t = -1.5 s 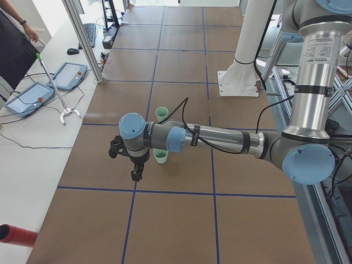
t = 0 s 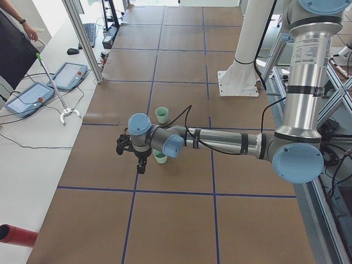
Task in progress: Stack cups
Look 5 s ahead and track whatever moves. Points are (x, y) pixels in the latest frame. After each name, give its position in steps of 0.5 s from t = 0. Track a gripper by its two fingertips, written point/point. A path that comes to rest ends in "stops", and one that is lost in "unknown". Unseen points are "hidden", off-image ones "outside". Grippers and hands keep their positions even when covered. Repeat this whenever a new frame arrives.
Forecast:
light green cup: (161, 155) (161, 155) (161, 155) (161, 155) (161, 155) (162, 147) (158, 126) (150, 106) (154, 102) (160, 104) (161, 104)
robot's left gripper: (143, 171)/(147, 155) (150, 168)/(152, 152) (155, 168)/(157, 153) (158, 167)/(159, 155) (160, 164)/(161, 159) (161, 152)/(161, 152) (159, 131)/(159, 130) (150, 108)/(150, 108) (154, 105)/(154, 105) (161, 108)/(161, 108) (162, 107)/(162, 107)

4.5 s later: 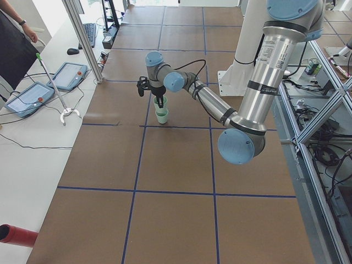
light green cup: (160, 104) (161, 104) (161, 105) (160, 108) (161, 111) stops
robot's left gripper: (161, 108)/(161, 107) (162, 107)/(162, 107) (162, 108)/(162, 108) (161, 110)/(161, 110) (161, 111)/(161, 111) (161, 115)/(160, 105) (150, 118)/(151, 106) (134, 149)/(140, 135) (133, 188)/(140, 169) (137, 185)/(143, 166) (139, 181)/(146, 161)

